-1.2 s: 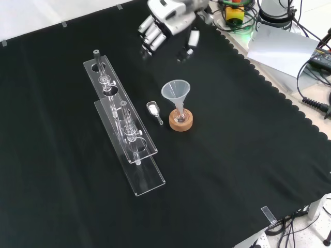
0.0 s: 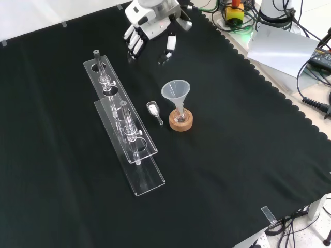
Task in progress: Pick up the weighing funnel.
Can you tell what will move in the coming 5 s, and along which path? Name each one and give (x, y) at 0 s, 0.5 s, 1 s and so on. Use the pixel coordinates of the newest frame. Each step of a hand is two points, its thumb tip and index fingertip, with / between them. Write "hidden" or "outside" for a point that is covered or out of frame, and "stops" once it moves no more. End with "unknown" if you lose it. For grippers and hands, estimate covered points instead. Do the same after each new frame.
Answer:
white five-fingered robot hand: (159, 64)/(130, 63) (159, 74)/(133, 75) (161, 83)/(133, 84) (161, 91)/(134, 93) (161, 98)/(135, 101) (160, 103)/(135, 106) (161, 106)/(137, 109) (162, 107)/(138, 110) (163, 108)/(139, 112) stops

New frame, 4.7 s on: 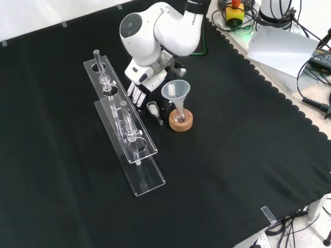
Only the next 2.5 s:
small glass weighing funnel with white powder: (154, 111) (154, 111) (154, 111) (155, 112) (155, 109) (151, 98)
white five-fingered robot hand: (163, 110)/(139, 113) (162, 110)/(141, 113) (161, 110)/(143, 113) (162, 111)/(146, 113) (161, 108)/(145, 111) (157, 98)/(141, 100)

